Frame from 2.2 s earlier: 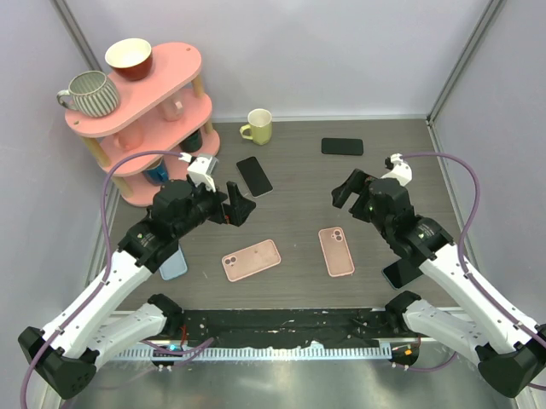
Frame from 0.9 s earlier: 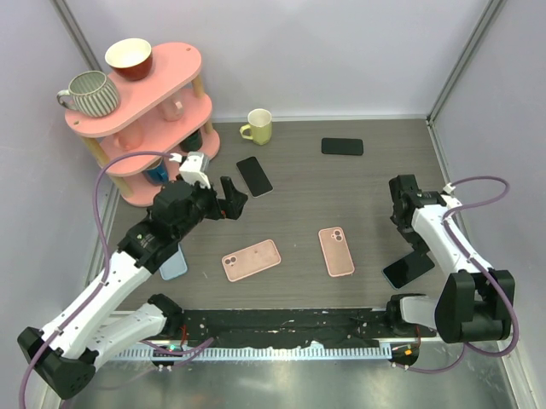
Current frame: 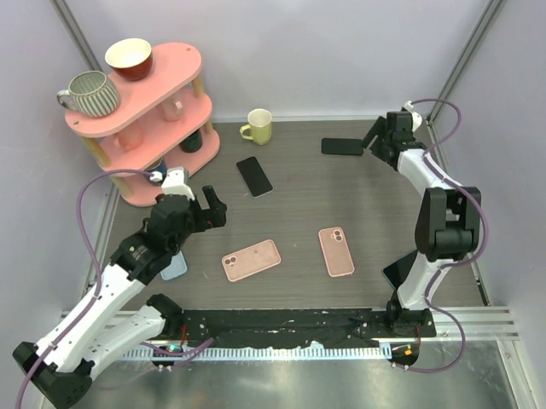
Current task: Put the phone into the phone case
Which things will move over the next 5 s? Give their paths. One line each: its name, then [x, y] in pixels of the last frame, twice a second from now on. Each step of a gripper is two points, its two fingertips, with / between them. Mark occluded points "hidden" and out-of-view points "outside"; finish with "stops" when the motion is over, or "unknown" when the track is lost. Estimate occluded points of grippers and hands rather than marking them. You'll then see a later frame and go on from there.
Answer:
black phone: [408, 268] [408, 268] [408, 268] [408, 269] [408, 268] [403, 263] [399, 258] [397, 256] [397, 256] [394, 254] [392, 251]
robot's left gripper: [194, 209]/[225, 204] [191, 210]/[221, 206] [198, 212]/[228, 209] [199, 212]/[229, 209] [199, 211]/[229, 209] [198, 211]/[228, 208] [196, 210]/[226, 207] [203, 214]/[232, 213] [210, 214]/[237, 215] stops
robot's right gripper: [365, 144]/[385, 157] [406, 199]/[425, 220] [420, 238]/[437, 263] [416, 243]/[431, 268] [414, 245]/[430, 268] [378, 218]/[400, 231] [358, 212]/[383, 217] [367, 214]/[392, 203] [378, 247]/[398, 229] [369, 249]/[388, 233] [367, 247]/[385, 229]

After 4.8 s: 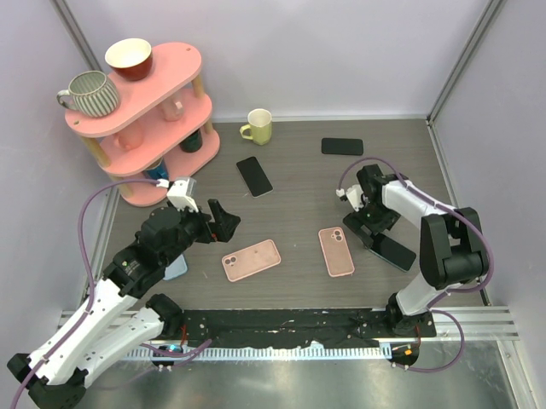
black phone: [392, 251] [392, 251] [391, 251] [376, 232] [369, 221] [368, 220] [368, 220] [366, 219] [363, 218] [361, 220] [359, 222]
robot's left gripper: [211, 215]/[239, 217] [211, 215]/[239, 217] [212, 216]/[239, 217] [211, 215]/[238, 217] [207, 215]/[235, 216] [207, 215]/[235, 216] [208, 216]/[236, 216] [206, 216]/[234, 217] [203, 215]/[231, 215] stops
robot's right gripper: [368, 247]/[387, 229] [367, 249]/[385, 230] [366, 251]/[383, 234] [352, 225]/[370, 214] [347, 215]/[371, 206] [350, 220]/[372, 208] [355, 218]/[376, 208] [352, 215]/[371, 208] [349, 211]/[371, 209] [351, 217]/[373, 218] [350, 212]/[373, 213]

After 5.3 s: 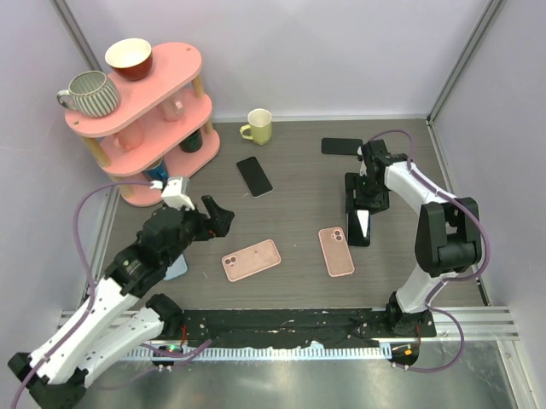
black phone: [358, 224] [356, 229] [352, 232] [346, 236] [337, 242] [328, 246] [330, 246] [332, 249] [333, 253] stops
pink phone case: [336, 251] [332, 253] [327, 254] [325, 255] [325, 257] [328, 257] stops
robot's left gripper: [208, 215]/[233, 212] [267, 227]/[288, 224] [297, 236]/[313, 234] [310, 238]/[315, 237] [318, 239]/[319, 239] [317, 237]/[317, 237] [315, 238]/[316, 238] [316, 238]/[316, 238] [317, 238]/[317, 238] [317, 239]/[317, 239] [310, 236]/[321, 233]
robot's right gripper: [348, 212]/[371, 213] [346, 215]/[369, 217] [340, 219]/[362, 221] [336, 220]/[358, 223] [327, 231]/[348, 237] [321, 229]/[341, 237] [322, 230]/[342, 236] [320, 234]/[341, 236] [321, 239]/[341, 241] [321, 241]/[342, 243] [322, 242]/[344, 244]

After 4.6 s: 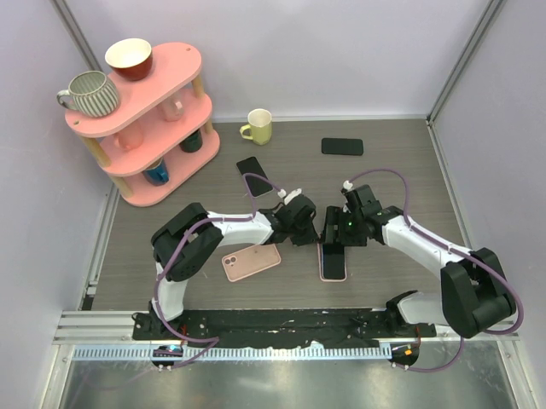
black phone: [333, 256] [333, 256] [333, 256] [333, 256] [326, 254] [315, 252] [311, 251] [311, 251] [313, 251] [315, 251] [318, 251]
pink phone case: [333, 256] [333, 256] [333, 256] [333, 256] [326, 255] [315, 253] [311, 251] [311, 251] [313, 251] [315, 251] [318, 251]
robot's left gripper: [317, 239]/[318, 239] [307, 236]/[319, 232] [299, 227]/[312, 224] [313, 242]/[321, 241] [311, 243]/[318, 242] [296, 242]/[304, 241] [293, 245]/[301, 244] [298, 245]/[304, 244] [301, 246]/[305, 245] [303, 246]/[306, 245] [307, 246]/[309, 245]
robot's right gripper: [322, 242]/[343, 244] [322, 242]/[344, 244] [320, 237]/[345, 240] [328, 245]/[348, 250] [331, 253]/[342, 257] [316, 249]/[323, 252] [312, 246]/[332, 252] [315, 247]/[335, 252] [312, 245]/[331, 251] [308, 242]/[326, 249] [309, 243]/[325, 250]

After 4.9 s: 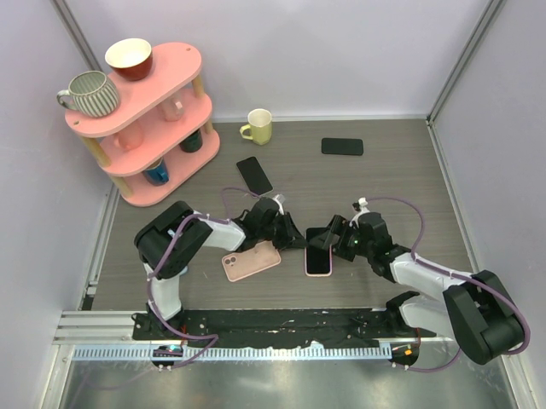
black phone: [318, 251] [318, 251] [312, 253] [307, 247] [304, 246] [303, 246] [302, 246] [302, 246] stops
pink phone case: [318, 251] [318, 252] [313, 254] [307, 248] [304, 246] [303, 246] [302, 246] [302, 247] [300, 248] [303, 249] [304, 251]
robot's left gripper: [306, 246]/[309, 245] [308, 247]/[310, 246] [294, 215]/[306, 213] [288, 219]/[297, 223] [294, 229]/[296, 230] [294, 231]/[296, 231] [296, 227]/[299, 228] [299, 225]/[300, 225] stops
robot's right gripper: [310, 242]/[326, 250] [318, 252]/[324, 254] [311, 255]/[313, 255] [305, 246]/[305, 245] [303, 246]/[304, 245] [302, 247]/[303, 244] [301, 244]/[301, 243] [302, 247]/[302, 246] [299, 242]/[299, 242] [302, 243]/[302, 242] [302, 246]/[302, 244]

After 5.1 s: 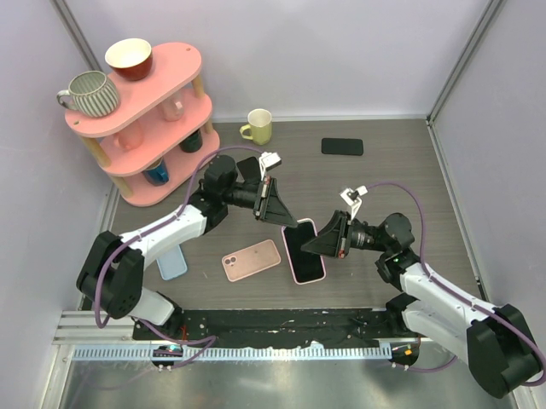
black phone: [304, 251] [303, 249] [304, 241] [302, 230] [299, 235] [297, 238] [294, 241] [301, 230] [303, 220] [312, 220] [327, 219]
pink phone case: [304, 251] [303, 249] [304, 241] [302, 230] [299, 235] [297, 238] [294, 241] [301, 230] [303, 220] [312, 221] [327, 219]
robot's left gripper: [297, 225]/[297, 225] [295, 224]/[298, 223] [288, 230]/[293, 229] [297, 231]/[297, 231] [294, 237]/[294, 237] [290, 242]/[290, 243] [289, 244]/[290, 244] [296, 231]/[296, 231] [289, 225]/[294, 224] [247, 212]/[267, 216] [235, 213]/[257, 216]
robot's right gripper: [302, 246]/[302, 244] [300, 242]/[300, 240] [303, 231]/[304, 229] [303, 219]/[303, 218] [303, 214]/[305, 211] [302, 213]/[304, 212] [302, 213]/[303, 212] [300, 229]/[301, 227] [301, 224]/[303, 223] [309, 221]/[311, 222] [329, 222]/[331, 223]

